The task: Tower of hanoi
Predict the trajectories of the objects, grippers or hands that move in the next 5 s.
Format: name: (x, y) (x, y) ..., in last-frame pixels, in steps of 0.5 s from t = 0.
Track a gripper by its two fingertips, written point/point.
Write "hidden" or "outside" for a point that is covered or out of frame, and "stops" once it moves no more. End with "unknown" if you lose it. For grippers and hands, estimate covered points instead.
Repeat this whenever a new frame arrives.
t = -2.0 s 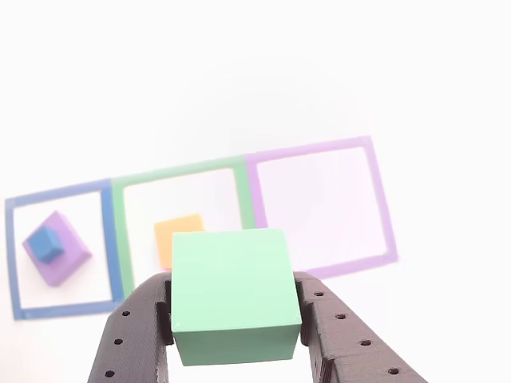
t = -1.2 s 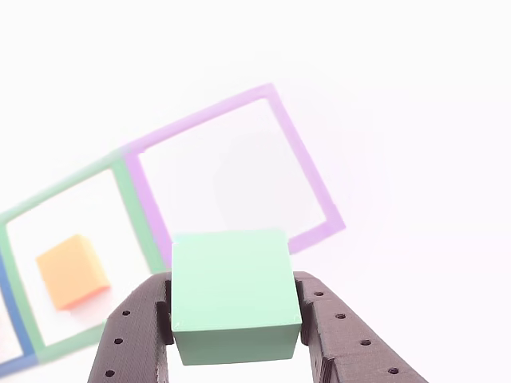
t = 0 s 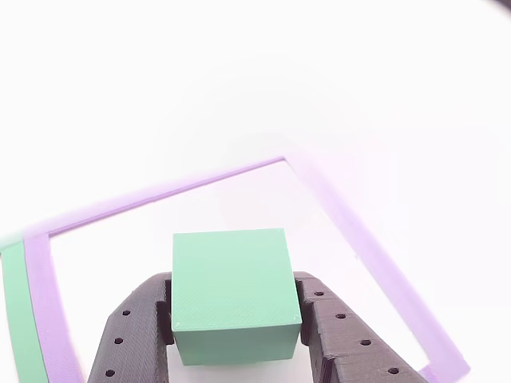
green block: (235, 296) (235, 296) (234, 305) (317, 255) (400, 205) (450, 175) hidden hidden hidden hidden hidden
small blue cube: hidden hidden hidden hidden hidden (163, 118) (197, 167) (230, 215) (222, 252) (210, 280) (226, 288)
orange block: hidden hidden hidden hidden hidden (332, 180) (400, 258) (467, 336) (496, 367) (509, 381) hidden
black two-finger gripper: (168, 274)/(297, 274) (168, 274)/(297, 274) (94, 281)/(295, 274) (153, 279)/(295, 274) (213, 278)/(294, 274) (221, 278)/(294, 274) (154, 280)/(294, 274) (86, 283)/(294, 274) (73, 283)/(294, 274) (82, 283)/(294, 274) (128, 279)/(295, 274)

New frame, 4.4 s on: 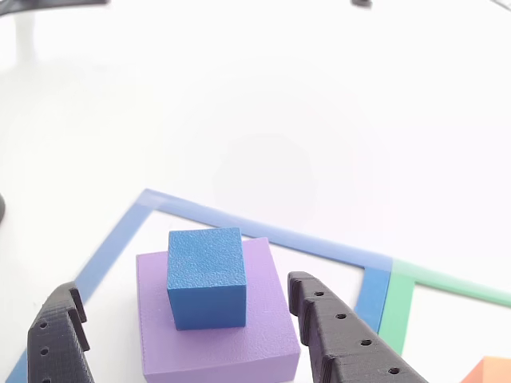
green block: hidden hidden hidden hidden hidden (454, 307) (338, 181) (297, 199) (291, 275) (277, 323) (254, 343)
small blue cube: (207, 278) (222, 287) (238, 295) (251, 302) stops
orange block: (509, 381) hidden hidden hidden hidden (306, 303) (185, 211) (111, 264) (48, 349) hidden hidden
black two-finger gripper: (73, 283)/(294, 274) (119, 280)/(294, 274) (166, 276)/(295, 274) (203, 274)/(295, 274) stops

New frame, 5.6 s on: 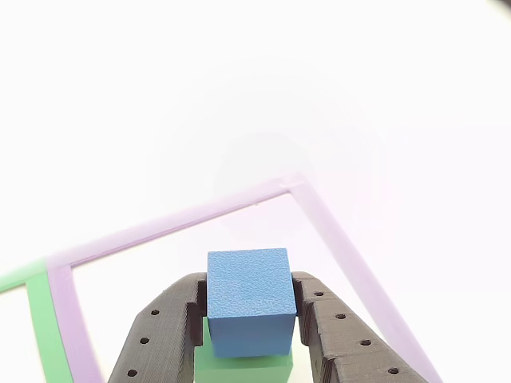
green block: (240, 335) (232, 336) (229, 305) (279, 195) (335, 154) (376, 197) (419, 272) (459, 286) (493, 274) (509, 262) (509, 255)
small blue cube: (251, 302) (241, 307) (236, 291) (286, 189) (346, 147) (392, 187) (441, 250) (482, 257) (509, 242) hidden hidden
orange block: hidden hidden (44, 365) (111, 254) (164, 195) (169, 237) (146, 325) (154, 338) (159, 325) (181, 309) (204, 304)
black two-finger gripper: (203, 274)/(295, 274) (131, 278)/(294, 274) (108, 279)/(294, 274) (192, 278)/(294, 274) (189, 277)/(294, 274) (94, 282)/(294, 274) (16, 297)/(294, 274) (15, 298)/(294, 274) (15, 298)/(294, 274) (21, 296)/(294, 274) (61, 287)/(294, 274)

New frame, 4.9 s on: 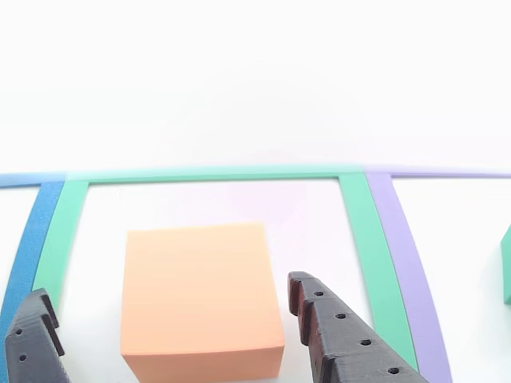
green block: (509, 255) hidden (509, 335) (469, 363) (423, 273) (460, 274) (504, 321) hidden hidden hidden hidden
small blue cube: hidden hidden hidden (494, 356) (438, 272) (471, 275) (509, 324) hidden hidden hidden hidden
orange block: (200, 305) (219, 300) stops
black two-finger gripper: (42, 290)/(294, 274) (137, 275)/(297, 274) stops

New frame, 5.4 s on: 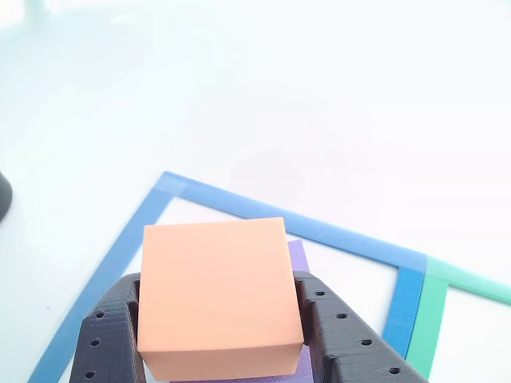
green block: hidden hidden (509, 377) (432, 273) (336, 201) (284, 219) (245, 254) (225, 301) (214, 305) (212, 325) (213, 337)
small blue cube: hidden hidden hidden (391, 199) (345, 196) (290, 212) (251, 240) (231, 279) (219, 276) (217, 294) (222, 306)
orange block: (219, 300) (198, 326) (162, 311) (107, 237) (49, 233) hidden hidden hidden hidden hidden hidden
black two-finger gripper: (137, 275)/(297, 274) (92, 281)/(295, 274) (160, 278)/(294, 274) (234, 276)/(294, 274) (232, 276)/(294, 274) (176, 277)/(294, 274) (98, 280)/(294, 274) (88, 281)/(294, 274) (88, 281)/(294, 274) (107, 278)/(294, 274) (145, 276)/(294, 274)

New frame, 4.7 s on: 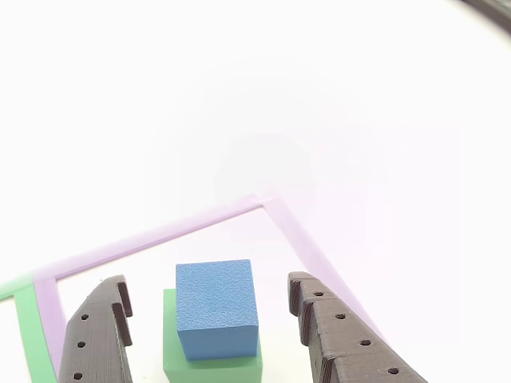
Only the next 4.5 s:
green block: (212, 339) (214, 336) (218, 334) (231, 331) (257, 272) (295, 135) (352, 129) (453, 211) (501, 284) (509, 290)
small blue cube: (216, 309) (226, 304) (239, 302) (251, 302) stops
orange block: hidden hidden hidden hidden hidden (0, 221) (28, 172) (0, 219) hidden hidden
black two-finger gripper: (121, 277)/(294, 274) (161, 275)/(294, 274) (192, 274)/(294, 274) (203, 274)/(295, 274) stops

